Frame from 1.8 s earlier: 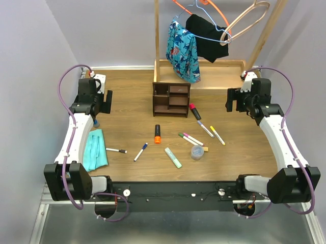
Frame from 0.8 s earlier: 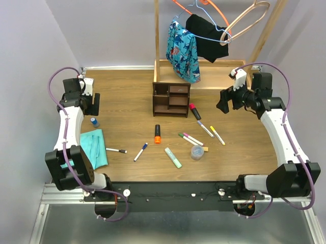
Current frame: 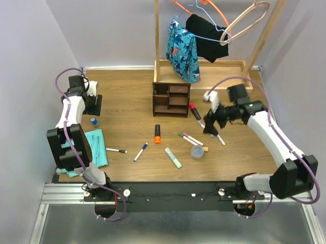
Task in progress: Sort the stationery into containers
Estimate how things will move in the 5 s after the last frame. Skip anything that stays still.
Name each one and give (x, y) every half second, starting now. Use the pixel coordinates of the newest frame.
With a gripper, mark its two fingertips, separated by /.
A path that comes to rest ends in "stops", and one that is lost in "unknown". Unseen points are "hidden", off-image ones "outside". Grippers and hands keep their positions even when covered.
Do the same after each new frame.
clear round plastic tub: (197, 152) (197, 152) (197, 152) (197, 152) (195, 147) (190, 132) (183, 113) (177, 97) stops
robot's left gripper: (85, 113)/(98, 115) (86, 114)/(101, 115) (87, 115)/(102, 115) (89, 118)/(103, 117) (90, 117)/(104, 117) (92, 116)/(106, 116) (94, 115)/(107, 115) (94, 119)/(107, 119) (93, 120)/(106, 119) (93, 119)/(106, 118) (91, 117)/(106, 116)
robot's right gripper: (204, 131)/(211, 119) (200, 157)/(197, 141) (200, 161)/(196, 146) (198, 159)/(196, 144) (197, 156)/(196, 146) (186, 130)/(187, 119) (176, 108)/(180, 98) (176, 101)/(180, 92) (173, 100)/(178, 92) (172, 101)/(178, 91) (171, 97)/(179, 86)

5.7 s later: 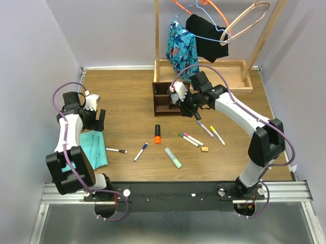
small blue-capped bottle: hidden hidden (95, 122) (95, 122) (95, 122) (95, 122) (99, 116) (126, 88) (167, 87) (185, 92) (185, 93)
robot's left gripper: (87, 125)/(103, 128) (83, 127)/(99, 129) (81, 120)/(94, 121) (86, 120)/(95, 120) (90, 118)/(97, 118) (92, 117)/(97, 117) (95, 116)/(99, 116) (123, 83)/(127, 85) (165, 80)/(168, 83) (184, 86)/(186, 89) (184, 87)/(187, 90)
robot's right gripper: (181, 115)/(184, 109) (176, 109)/(178, 105) (173, 108)/(176, 103) (173, 108)/(176, 103) (173, 108)/(176, 103) (174, 108)/(176, 103) (174, 107)/(177, 102) (188, 99)/(192, 94) (214, 101)/(221, 99) (210, 108)/(216, 105) (204, 108)/(208, 106)

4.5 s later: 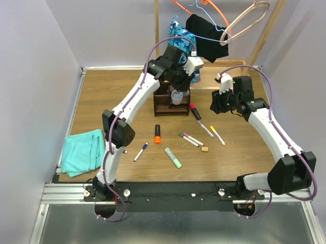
black highlighter with pink cap: (195, 111) (195, 111) (195, 111) (195, 111) (195, 111) (195, 111) (195, 111) (195, 111) (195, 111) (198, 115) (202, 122)
robot's left gripper: (184, 86)/(186, 89) (184, 87)/(187, 90) (184, 88)/(186, 91) (182, 86)/(187, 93) (180, 78)/(187, 88) (145, 89)/(159, 98) (136, 126)/(148, 130) (127, 123)/(140, 126) stops
robot's right gripper: (210, 108)/(216, 105) (204, 108)/(208, 106) (197, 109)/(201, 106) (194, 107)/(198, 104) (194, 107)/(198, 104) (198, 116)/(205, 111) (199, 115)/(206, 112) (194, 110)/(200, 108) (192, 111)/(198, 108) (197, 117)/(200, 116) (196, 118)/(203, 115)

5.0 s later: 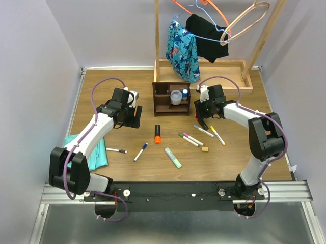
black highlighter with pink cap: (202, 122) (202, 122) (202, 122) (198, 109) (172, 92) (157, 83) (157, 85) (158, 88) (159, 91) stops
robot's left gripper: (126, 123)/(139, 125) (125, 122)/(138, 125) (125, 122)/(138, 124) (125, 121)/(138, 124) (126, 120)/(138, 123) (125, 120)/(138, 123) (126, 119)/(138, 122) (126, 119)/(138, 122) (128, 118)/(140, 123) (141, 124)/(141, 124) (149, 142)/(149, 142)
robot's right gripper: (196, 117)/(203, 114) (195, 117)/(201, 115) (195, 118)/(198, 117) (195, 111)/(198, 108) (160, 81)/(163, 78) (149, 79)/(151, 76) (150, 82)/(152, 80) (151, 81)/(153, 78) (151, 85)/(157, 80) (165, 75)/(170, 70) (190, 92)/(198, 87)

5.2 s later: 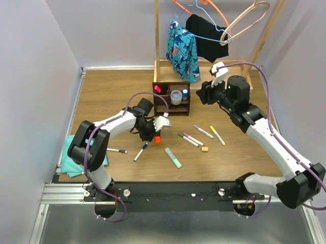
black highlighter with orange cap: (157, 134) (156, 135) (156, 136) (156, 136) (156, 135) (157, 129) (161, 107) (166, 84) (164, 78) (163, 81) (161, 87)
robot's left gripper: (151, 141)/(151, 141) (164, 140)/(164, 140) (166, 130)/(168, 138) (164, 129)/(167, 136) (164, 130)/(166, 136) (164, 133)/(165, 135) (176, 100)/(178, 103) (170, 78)/(173, 80) (166, 70)/(169, 72) (164, 74)/(167, 76) (156, 77)/(165, 81)
robot's right gripper: (196, 92)/(204, 87) (204, 95)/(212, 92) (208, 95)/(216, 92) (208, 95)/(216, 92) (209, 95)/(217, 92) (210, 95)/(218, 92) (208, 93)/(216, 89) (207, 87)/(215, 83) (207, 88)/(214, 84) stops

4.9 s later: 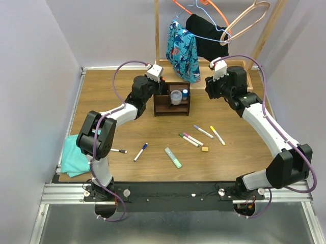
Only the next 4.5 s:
pale green highlighter: (173, 158) (173, 158) (173, 158) (173, 158) (173, 158) hidden (168, 157) (168, 155) (166, 152) (158, 139)
robot's left gripper: (160, 79)/(163, 80) (148, 71)/(162, 77) (125, 84)/(142, 92) (102, 108)/(118, 117) (84, 118)/(104, 122) (85, 123)/(105, 125) (89, 123)/(108, 126) (91, 123)/(110, 126) stops
robot's right gripper: (206, 89)/(213, 85) (205, 90)/(212, 85) (190, 130)/(191, 121) (191, 158)/(184, 152) (184, 168)/(183, 168) (168, 163)/(166, 162) (165, 163)/(160, 159) (157, 158)/(153, 152) (160, 160)/(157, 154) (155, 153)/(154, 150)

